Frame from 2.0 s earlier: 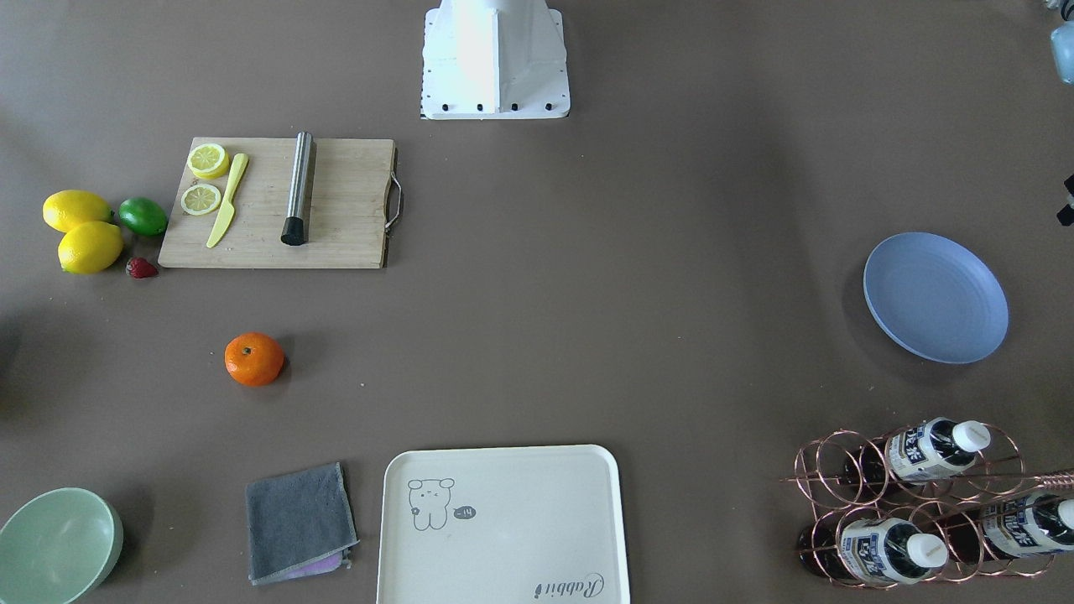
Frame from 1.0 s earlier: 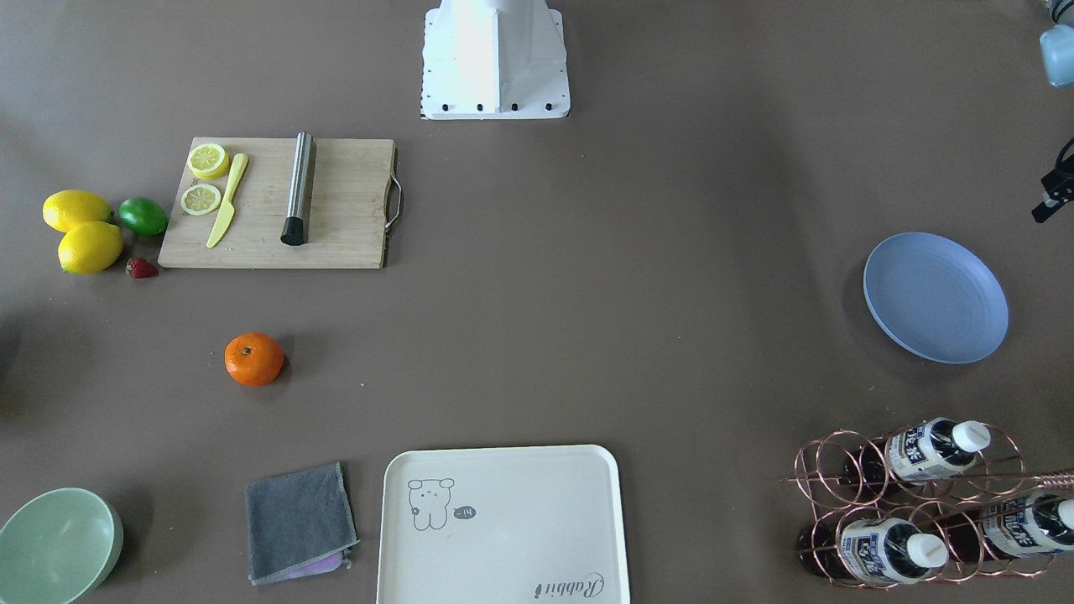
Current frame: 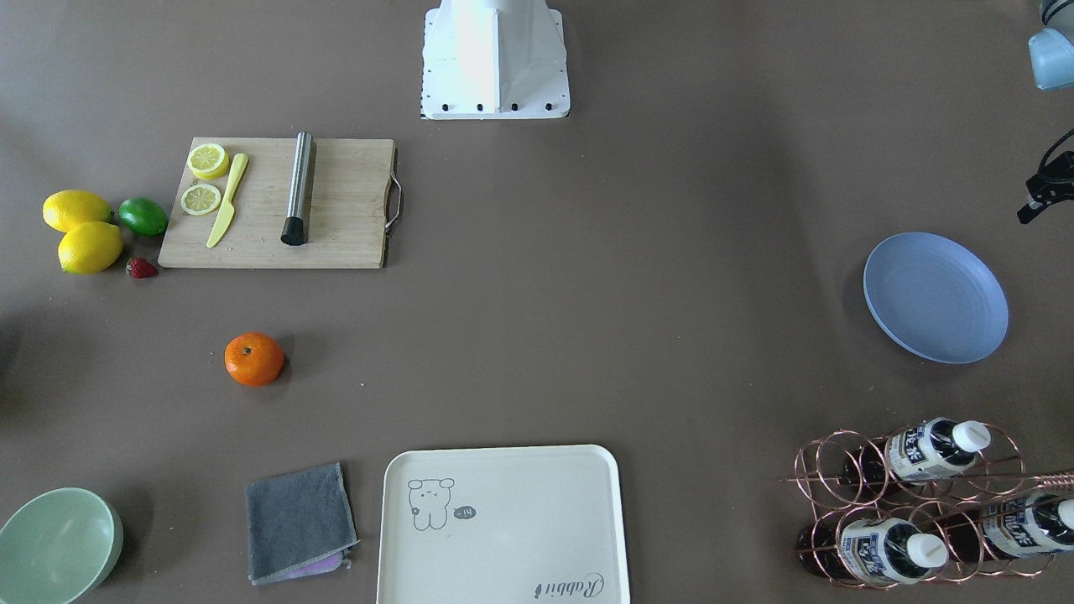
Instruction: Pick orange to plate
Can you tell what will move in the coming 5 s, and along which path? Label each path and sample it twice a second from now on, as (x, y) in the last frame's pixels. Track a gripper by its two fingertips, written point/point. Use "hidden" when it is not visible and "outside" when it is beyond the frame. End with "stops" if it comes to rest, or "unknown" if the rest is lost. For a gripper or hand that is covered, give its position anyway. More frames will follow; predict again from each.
blue plate: (935, 297) (935, 297) (935, 297) (935, 297) (935, 297) (935, 297) (935, 297) (930, 300) (908, 311) (851, 319) (680, 314)
robot's left gripper: outside/(1024, 220) outside/(1026, 219) outside/(1035, 213) outside/(1042, 214) outside/(1055, 253) outside/(1016, 290) (1042, 307)/(988, 298) (1017, 309)/(972, 300) (990, 310)/(984, 309) (945, 317)/(942, 316) (772, 305)/(770, 305)
robot's right gripper: outside outside outside outside outside outside outside outside outside outside (82, 291)/(8, 315)

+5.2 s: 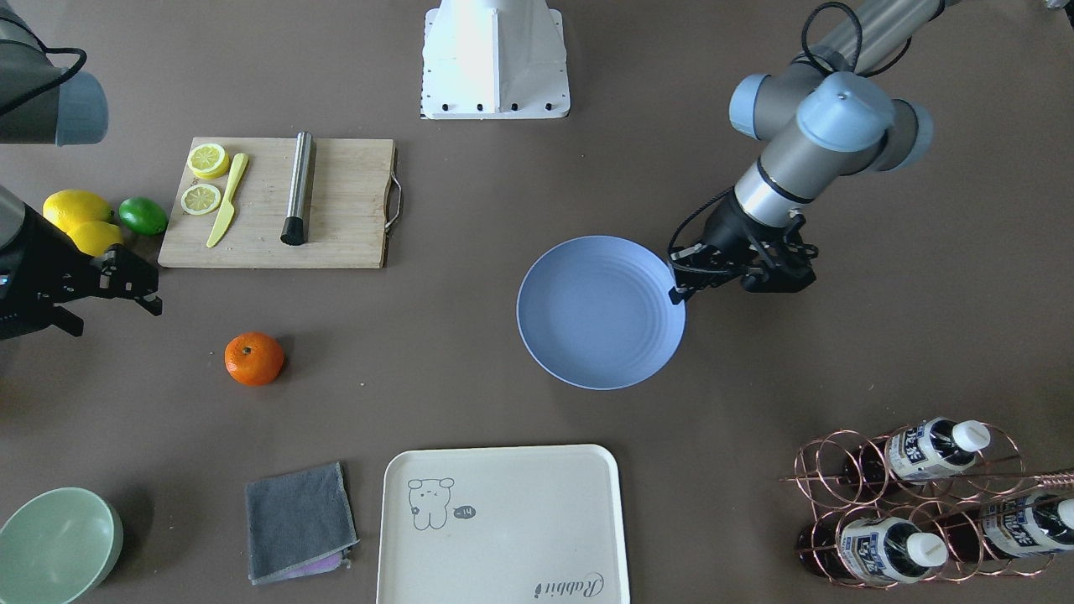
blue plate: (601, 312) (525, 288) (492, 278) stops
orange: (253, 359) (253, 359) (253, 359) (254, 359) (306, 339) (387, 306) (464, 275) (480, 277) stops
robot's left gripper: (679, 300)/(677, 300) (576, 270)/(573, 270) (561, 268)/(559, 268) (560, 267)/(558, 267) (571, 263)/(547, 263) (643, 283)/(589, 278) (713, 316)/(657, 310) (716, 319)/(659, 313) (715, 319)/(659, 313) (731, 325)/(673, 320) (860, 341)/(795, 334)
robot's right gripper: (155, 309)/(82, 329) (246, 344)/(176, 356) (277, 359)/(211, 373) (289, 353)/(228, 364) (299, 350)/(249, 359) (411, 302)/(362, 309) (491, 273)/(445, 277) (508, 278)/(463, 281) (510, 275)/(465, 278) (509, 276)/(451, 281) (333, 308)/(264, 319)

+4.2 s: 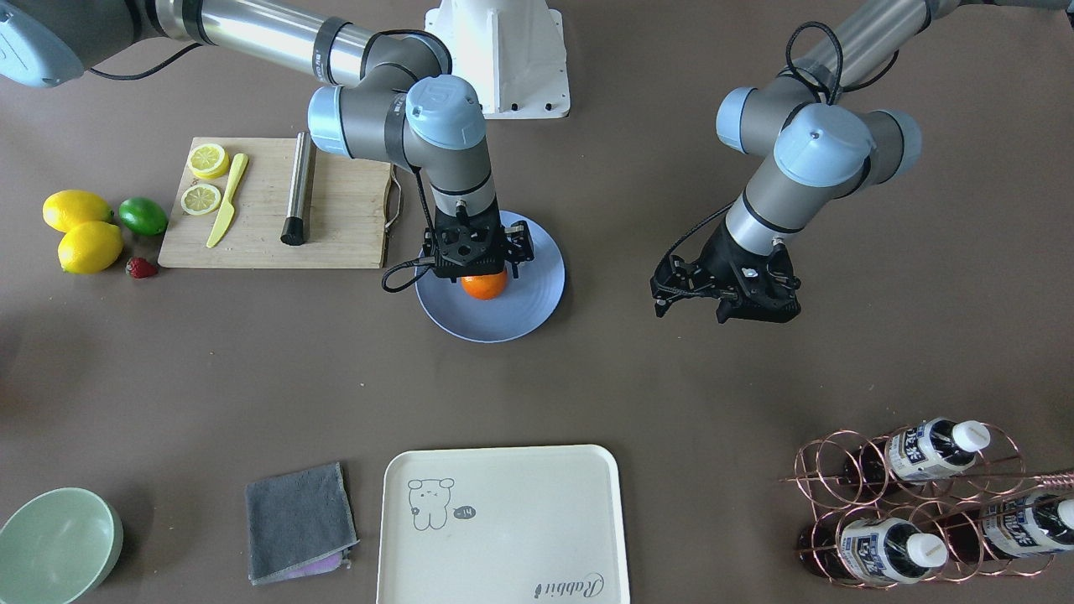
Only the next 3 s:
robot's left gripper: (716, 319)/(659, 313) (777, 337)/(716, 332) (953, 331)/(885, 320) outside/(1038, 280) outside/(1072, 268) outside outside
robot's right gripper: (515, 275)/(459, 279) (455, 286)/(392, 293) (188, 326)/(112, 341) outside outside stops

